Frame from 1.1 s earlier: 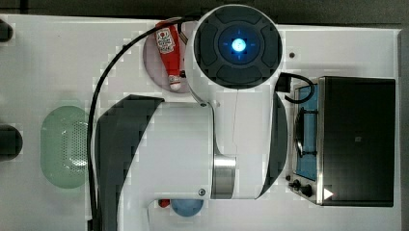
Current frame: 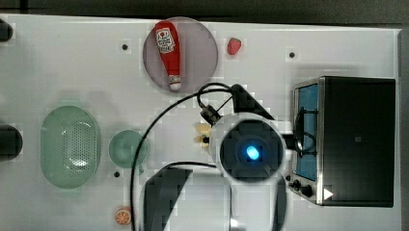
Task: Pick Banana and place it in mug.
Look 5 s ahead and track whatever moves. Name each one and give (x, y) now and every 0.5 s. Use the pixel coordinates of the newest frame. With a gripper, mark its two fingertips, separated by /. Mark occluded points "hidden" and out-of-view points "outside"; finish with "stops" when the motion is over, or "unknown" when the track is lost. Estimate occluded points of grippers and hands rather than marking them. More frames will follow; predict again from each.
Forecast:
peeled yellow banana: (208, 136) hidden (208, 136) (208, 136) (211, 137) (213, 137) (222, 137) (233, 135) hidden (111, 158) hidden
gripper: (242, 148)/(215, 120) (230, 147)/(203, 138) (232, 138)/(204, 134) (229, 142)/(205, 138) (221, 138)/(206, 137) (224, 141)/(212, 140) (239, 141)/(225, 139) (247, 144)/(229, 140) (180, 147)/(161, 142) (112, 152)/(96, 148) (117, 149)/(104, 143)

